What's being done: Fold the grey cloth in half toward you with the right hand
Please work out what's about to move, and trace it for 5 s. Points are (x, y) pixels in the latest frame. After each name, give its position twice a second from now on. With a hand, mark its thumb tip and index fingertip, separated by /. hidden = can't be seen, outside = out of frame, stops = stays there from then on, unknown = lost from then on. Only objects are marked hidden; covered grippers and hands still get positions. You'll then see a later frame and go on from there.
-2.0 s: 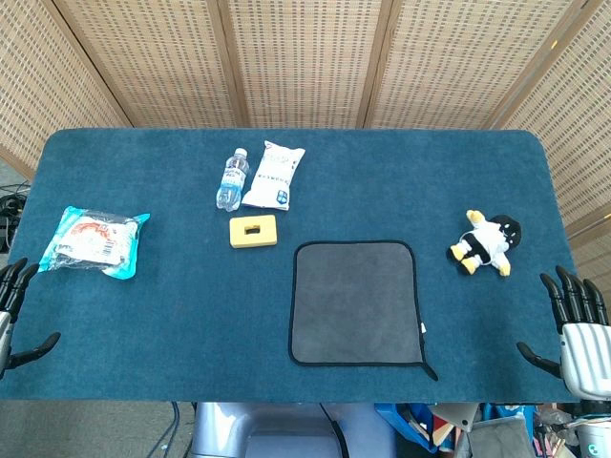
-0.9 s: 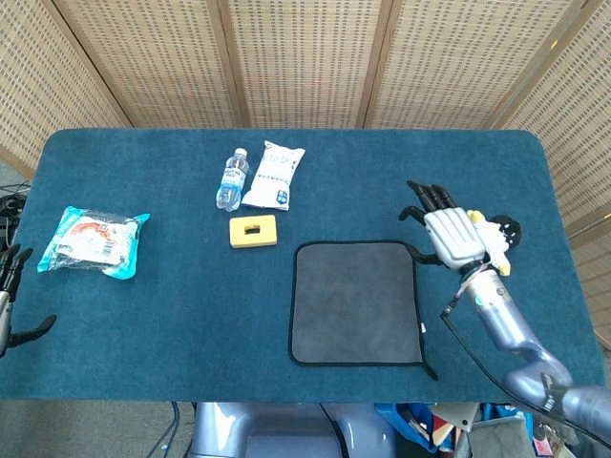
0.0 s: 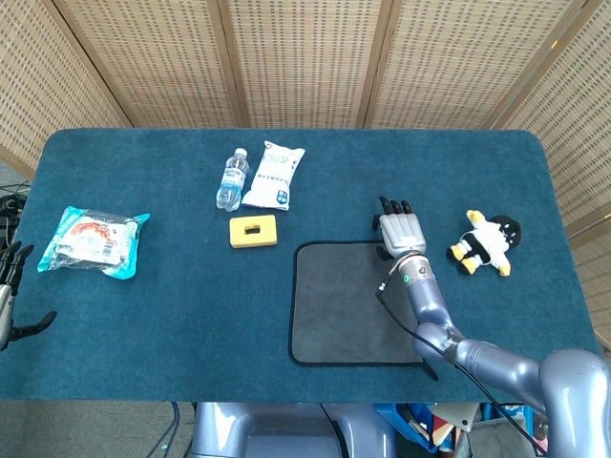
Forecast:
grey and green cloth: (356, 303) (356, 303) (356, 303) (356, 303) (356, 305) (356, 308) (356, 315) (356, 323) (357, 328) stops
right robot hand: (377, 248)/(374, 229) (376, 251)/(374, 233) (376, 253)/(374, 238) (373, 255)/(370, 242) (373, 257)/(370, 245) (374, 267)/(371, 258) (379, 289)/(375, 281) (386, 315)/(381, 305) (392, 338)/(386, 326) (394, 350)/(388, 339) (392, 357)/(385, 346)

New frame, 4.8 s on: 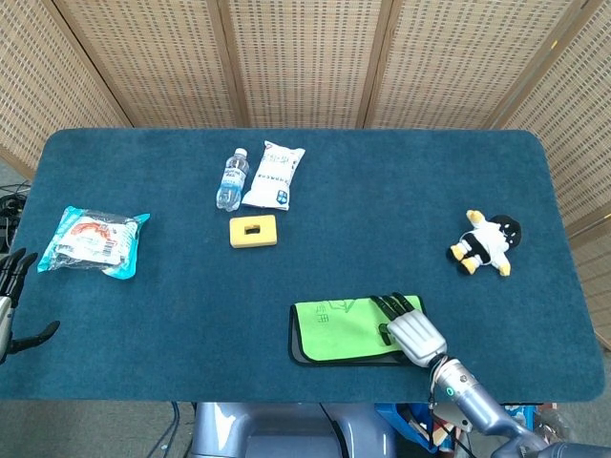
right robot hand: (394, 354)/(388, 343) (389, 361)/(382, 349) (385, 363)/(363, 327) (367, 362)/(334, 320) (345, 363)/(320, 333) (328, 364)/(310, 345) (328, 364)/(312, 349) (327, 364)/(314, 351) (327, 364)/(319, 356) (322, 364)/(317, 360) (318, 362)/(312, 357)

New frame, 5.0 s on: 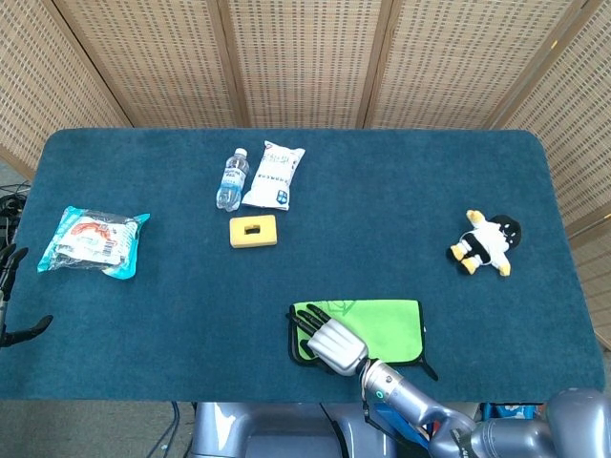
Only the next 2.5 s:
right robot hand: (318, 362)/(312, 357) (314, 364)/(308, 359) (311, 366)/(300, 357) (313, 366)/(284, 340) (335, 360)/(299, 325) (387, 334)/(347, 285)

